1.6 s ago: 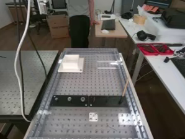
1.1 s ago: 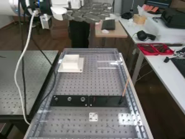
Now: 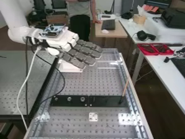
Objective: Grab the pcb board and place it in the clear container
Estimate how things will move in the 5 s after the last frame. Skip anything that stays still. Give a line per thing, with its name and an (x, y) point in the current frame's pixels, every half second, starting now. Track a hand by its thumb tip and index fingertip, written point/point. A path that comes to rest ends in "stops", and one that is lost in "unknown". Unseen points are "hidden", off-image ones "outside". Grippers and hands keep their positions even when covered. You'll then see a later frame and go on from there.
five-fingered robot hand: (88, 52)/(102, 50) (88, 60)/(99, 67) (89, 68)/(97, 80) (92, 74)/(95, 87) (95, 77)/(95, 89) (95, 82)/(93, 94) (94, 88)/(92, 99) (94, 91)/(93, 102) (95, 92)/(94, 103) stops
human hand, black glove on the left: outside outside (91, 5)/(92, 8) (92, 8)/(93, 10) (93, 10)/(94, 13) (93, 11)/(93, 14) (94, 13)/(93, 16) (94, 14)/(93, 17) (94, 14)/(94, 18) stops

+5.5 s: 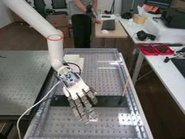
small dark pcb board: hidden hidden hidden hidden (94, 99) (95, 99) (95, 99) (96, 96) (99, 85) hidden hidden
five-fingered robot hand: (96, 94)/(95, 104) (96, 94)/(95, 104) (95, 95)/(95, 104) (95, 95)/(95, 103) (95, 96)/(95, 103) (95, 96)/(95, 103) (95, 96)/(95, 102) (96, 93)/(96, 99) (98, 82)/(98, 87) (106, 62)/(109, 62) (108, 55)/(112, 56)
human hand, black glove on the left: (95, 15)/(95, 18) (95, 15)/(95, 18) (95, 15)/(95, 18) (95, 15)/(95, 18) (95, 16)/(95, 18) (95, 16)/(95, 18) (96, 15)/(96, 18) (96, 14)/(97, 16) (97, 8)/(98, 10) (99, 5)/(100, 7) (99, 5)/(101, 6)

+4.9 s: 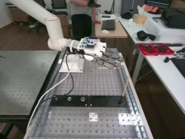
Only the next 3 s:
five-fingered robot hand: (108, 56)/(112, 56) (110, 54)/(114, 54) (110, 54)/(118, 53) (109, 53)/(117, 52) (108, 52)/(116, 52) (101, 44)/(109, 43) (87, 39)/(94, 38)
human hand, black glove on the left: (99, 5)/(101, 6) (99, 6)/(101, 7) (99, 7)/(101, 8) (98, 4)/(100, 6) (97, 2)/(99, 3) outside outside
human hand, bare on the right: (94, 23)/(101, 23) (94, 23)/(101, 23) (94, 23)/(101, 23) (95, 23)/(101, 22) (96, 22)/(102, 22) (101, 25)/(107, 25) (101, 25)/(107, 24)

